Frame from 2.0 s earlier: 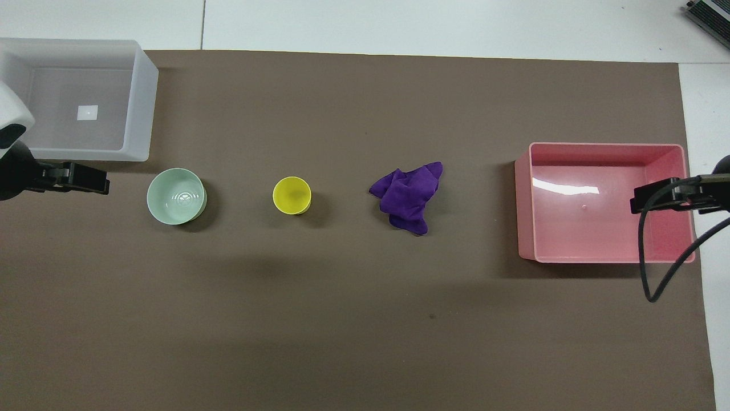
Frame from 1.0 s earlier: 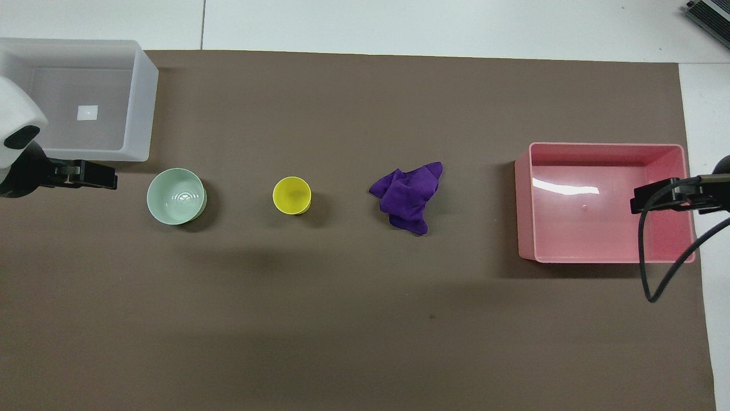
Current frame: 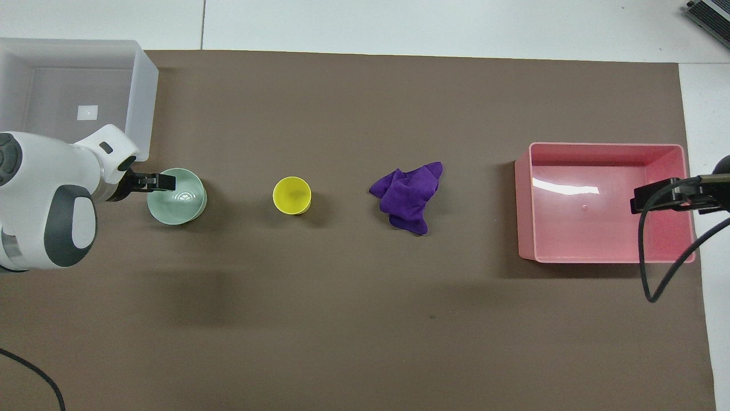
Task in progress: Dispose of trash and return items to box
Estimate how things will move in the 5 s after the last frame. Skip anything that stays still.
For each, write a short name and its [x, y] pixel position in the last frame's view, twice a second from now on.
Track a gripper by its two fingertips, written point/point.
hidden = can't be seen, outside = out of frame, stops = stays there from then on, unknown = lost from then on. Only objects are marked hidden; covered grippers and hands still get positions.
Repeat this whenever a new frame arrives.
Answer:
pale green bowl: [177, 196] [178, 193] [169, 172] [141, 130] [99, 82] [86, 80] [85, 90] [88, 104] [88, 106] [88, 106] hidden
purple cloth: [407, 196] [407, 196] [407, 196] [407, 196] [407, 196] [407, 196] [407, 196] [407, 196] [407, 196] [407, 196] [431, 195]
robot's left gripper: [170, 183]/[128, 184] [170, 188]/[145, 189] [152, 177]/[150, 177] [114, 127]/[112, 127] [72, 82]/[71, 82] [60, 79]/[59, 80] [60, 90]/[59, 90] [64, 103]/[58, 103] [79, 91]/[37, 88] [125, 98]/[76, 89] [235, 158]/[190, 149]
robot's right gripper: [700, 206]/[636, 206] [700, 206]/[636, 206] [700, 206]/[636, 206] [700, 206]/[636, 206] [700, 206]/[636, 206] [633, 185]/[574, 186] [510, 164]/[461, 166] [439, 171]/[398, 175] [429, 187]/[395, 191] [416, 193]/[412, 193] [432, 187]/[428, 187]

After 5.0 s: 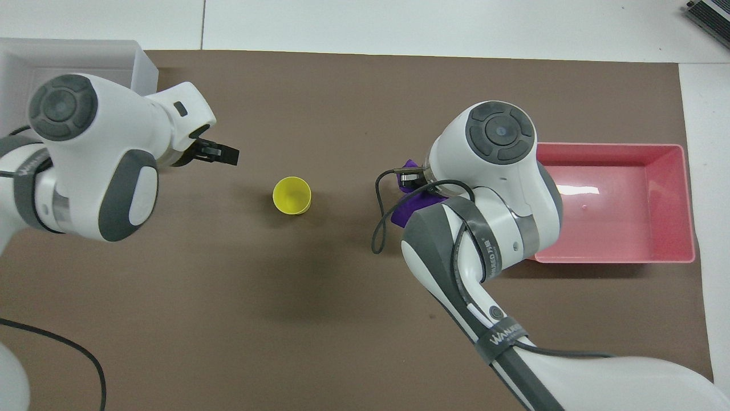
yellow cup: [292, 195] [292, 195] [291, 194] [272, 179] [197, 141] [111, 106] [73, 92] [73, 97] [79, 102] stops
purple cloth: [428, 195] [503, 189] [585, 185] [612, 192] [593, 201] [585, 207] stops
robot's left gripper: [231, 156]/[186, 147] [278, 188]/[236, 179] [286, 192]/[268, 188] [271, 183]/[270, 183] [193, 141]/[192, 140] [89, 99]/[87, 99] [58, 92]/[56, 92] [59, 98]/[57, 98] [67, 104]/[65, 105] [69, 104]/[55, 106] [72, 89]/[41, 91]
robot's right gripper: [430, 187]/[427, 187] [494, 182]/[490, 182] [611, 167]/[606, 167] [625, 184]/[621, 184] [601, 192]/[598, 192] [611, 192]/[586, 193] [635, 176]/[588, 177] [634, 178]/[583, 175] [657, 183]/[598, 178] [694, 196]/[629, 191] [696, 200]/[631, 196]

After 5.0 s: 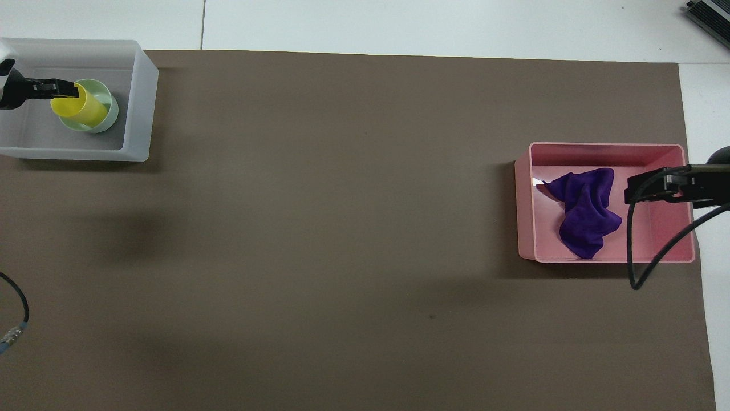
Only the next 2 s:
robot's left gripper: [72, 90]/[41, 92] [104, 97]/[55, 91] [140, 147]/[88, 135] [134, 172]/[78, 158] [125, 170]/[67, 156]
robot's right gripper: [695, 200]/[630, 196] [724, 204]/[656, 203] stops

